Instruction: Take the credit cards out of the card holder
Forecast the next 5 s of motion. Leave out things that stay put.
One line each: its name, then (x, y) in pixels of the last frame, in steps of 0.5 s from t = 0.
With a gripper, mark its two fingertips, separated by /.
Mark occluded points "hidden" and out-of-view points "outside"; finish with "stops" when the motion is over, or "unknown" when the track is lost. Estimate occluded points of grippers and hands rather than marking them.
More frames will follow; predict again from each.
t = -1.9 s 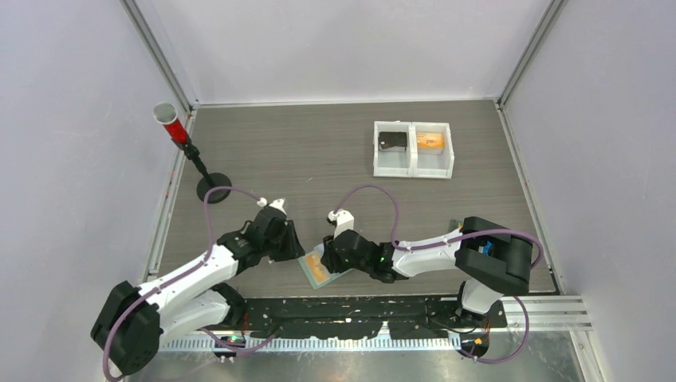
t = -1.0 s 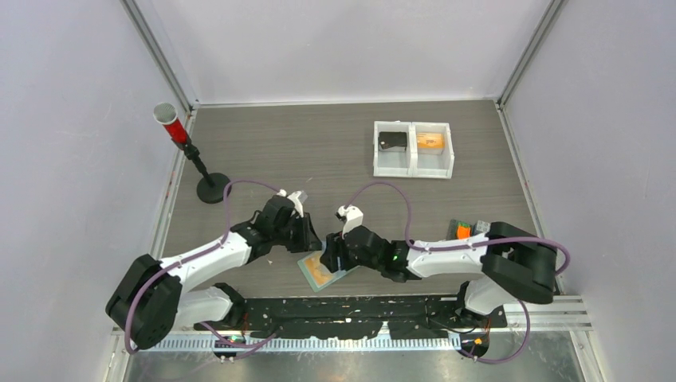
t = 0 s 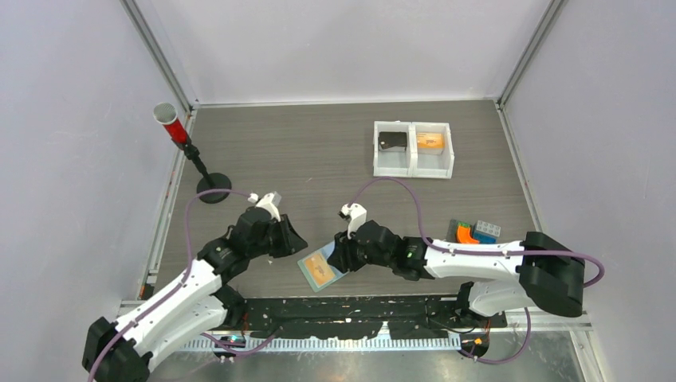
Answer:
robot's left gripper: (302, 244)/(306, 243) (295, 263)/(299, 262) (302, 261)/(304, 260) (305, 264)/(306, 264) stops
robot's right gripper: (329, 261)/(337, 255) (327, 258)/(334, 254) (328, 256)/(335, 253) (323, 261)/(328, 258) (322, 262)/(328, 259) (322, 262)/(328, 260) (320, 261)/(325, 259) (321, 261)/(324, 260) (323, 258)/(323, 258) (330, 256)/(330, 256) (336, 250)/(336, 250)

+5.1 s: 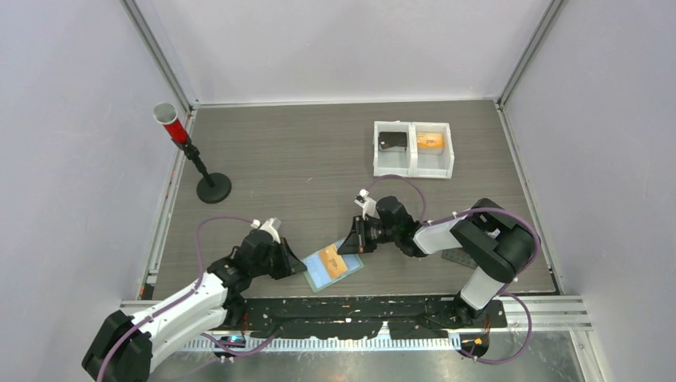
orange credit card: (333, 262) (342, 249) (344, 258) (342, 267) (344, 265) (344, 247) (342, 223) (341, 217) (355, 184) (392, 149) (428, 133)
robot's left gripper: (303, 267)/(305, 267) (302, 254)/(311, 253) (314, 246)/(326, 248) (328, 247)/(335, 250) (336, 253)/(336, 253) (332, 233)/(332, 234) (328, 211)/(328, 211) (326, 211)/(326, 211) (310, 221)/(325, 217) (293, 227)/(317, 232) (285, 234)/(310, 243)
robot's right gripper: (339, 251)/(339, 251) (346, 240)/(346, 239) (347, 248)/(347, 248) (344, 254)/(345, 254) (344, 255)/(345, 253) (348, 238)/(356, 232) (353, 229)/(360, 228) (354, 222)/(355, 222) (366, 193)/(366, 193) (413, 141)/(413, 142) (438, 132)/(439, 132)

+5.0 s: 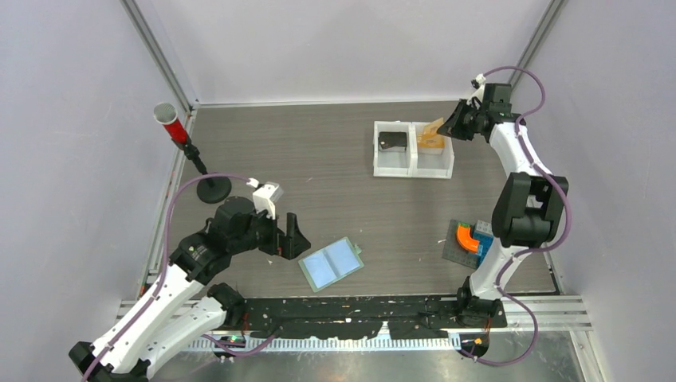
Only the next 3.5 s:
robot's left gripper: (285, 235)/(310, 244) (288, 235)/(313, 243) (293, 232)/(319, 240) (295, 229)/(320, 237) (295, 226)/(320, 234) (288, 224)/(315, 232) (270, 209)/(299, 215) (271, 209)/(299, 215)
robot's right gripper: (438, 132)/(438, 132) (434, 133)/(434, 133) (437, 131)/(437, 131) (434, 132)/(436, 133) (437, 124)/(441, 126) (422, 122)/(443, 131) (382, 164)/(408, 161) (407, 198)/(432, 189)

